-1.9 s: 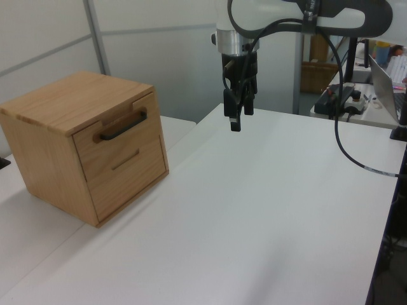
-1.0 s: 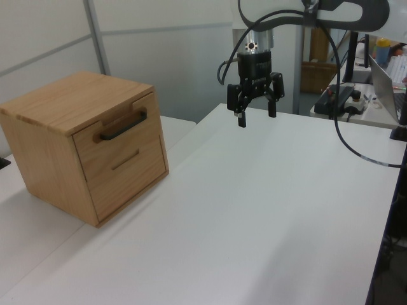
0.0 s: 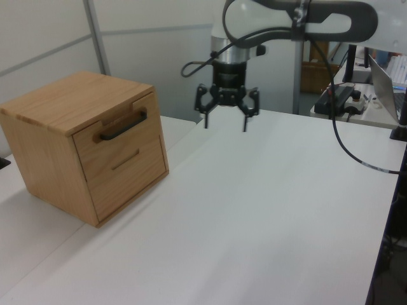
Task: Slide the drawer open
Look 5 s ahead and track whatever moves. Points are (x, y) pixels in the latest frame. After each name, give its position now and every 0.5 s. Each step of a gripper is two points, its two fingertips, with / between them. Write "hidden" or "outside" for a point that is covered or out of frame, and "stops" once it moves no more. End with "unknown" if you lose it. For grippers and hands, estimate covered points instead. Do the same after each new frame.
wooden drawer with black handle: (89, 124) (89, 124) (89, 124) (89, 124) (89, 124) (89, 124) (90, 124) (92, 125) (98, 127) (106, 130) (115, 133)
gripper: (244, 131)/(209, 127) (194, 138)/(165, 123) (168, 140)/(144, 121) (149, 138)/(130, 116) (137, 136)/(124, 117) (128, 130)/(125, 125) (128, 131)/(125, 126) (132, 132)/(129, 127) (139, 134)/(135, 129) (147, 137)/(144, 132) (158, 141)/(154, 136)

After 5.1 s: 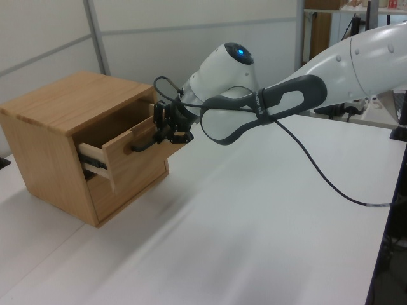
wooden drawer with black handle: (116, 133) (128, 137) (135, 140) (142, 142) (148, 144) stops
gripper: (159, 142)/(155, 137) (170, 155)/(166, 151) (180, 156)/(175, 152) (189, 153)/(184, 150) (200, 153)/(195, 150) (208, 148)/(203, 145) (215, 137)/(206, 133) (243, 138)/(214, 136) (248, 134)/(215, 140) (253, 131)/(229, 146) (252, 130)/(234, 147)

